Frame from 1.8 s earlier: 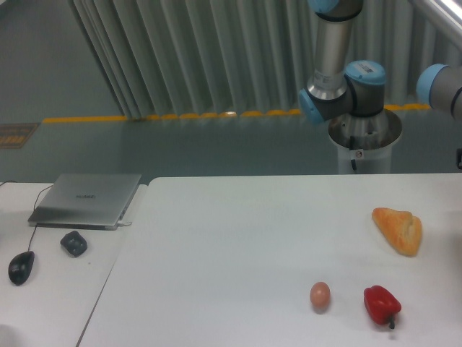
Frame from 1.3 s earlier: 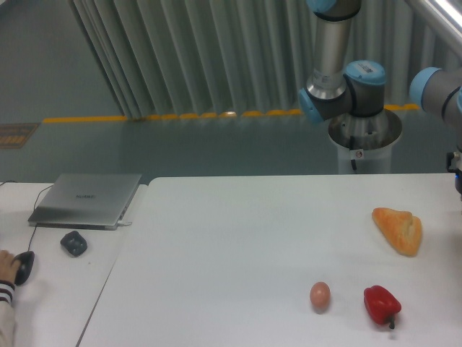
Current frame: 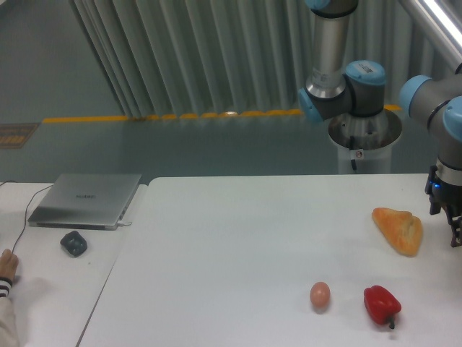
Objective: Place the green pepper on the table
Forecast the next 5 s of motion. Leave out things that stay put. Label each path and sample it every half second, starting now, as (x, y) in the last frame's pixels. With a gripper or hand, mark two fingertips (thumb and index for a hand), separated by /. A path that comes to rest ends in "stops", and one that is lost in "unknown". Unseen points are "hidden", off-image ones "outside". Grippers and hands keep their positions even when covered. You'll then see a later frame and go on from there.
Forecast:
human hand: (0, 265)/(6, 251) (0, 265)/(2, 254) (0, 265)/(2, 256) (0, 265)/(2, 254) (0, 265)/(2, 254) (0, 265)/(2, 254) (0, 265)/(2, 254) (0, 265)/(2, 254) (0, 280)/(3, 272) (0, 286)/(3, 279) (0, 271)/(2, 260)
gripper: (456, 242)/(435, 213) (446, 246)/(418, 219) (444, 247)/(416, 220) (444, 247)/(416, 220) (439, 250)/(415, 221) stops

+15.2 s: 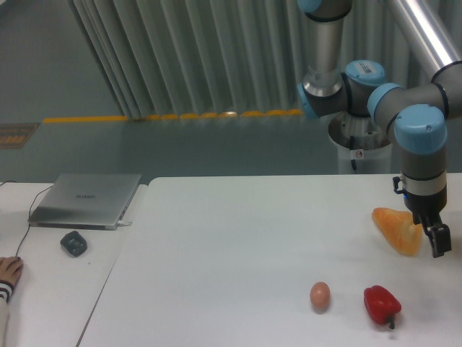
gripper: (437, 253)/(419, 222) (445, 249)/(429, 218) (454, 245)/(441, 213) (443, 251)/(424, 221) (434, 257)/(411, 229) (434, 257)/(411, 229) outside/(455, 222) outside outside outside outside

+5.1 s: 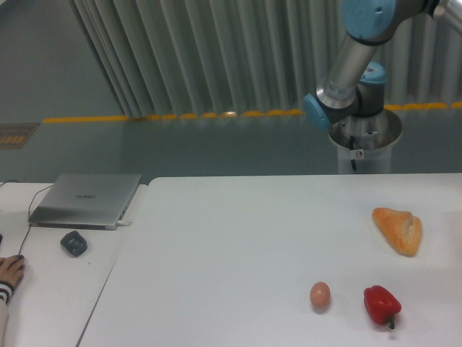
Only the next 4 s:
green bell pepper: hidden hidden hidden hidden hidden hidden (445, 248) (410, 262) (395, 270)
gripper: outside outside outside outside outside outside (446, 248)/(436, 235) (411, 262)/(400, 249) (400, 267)/(387, 249)

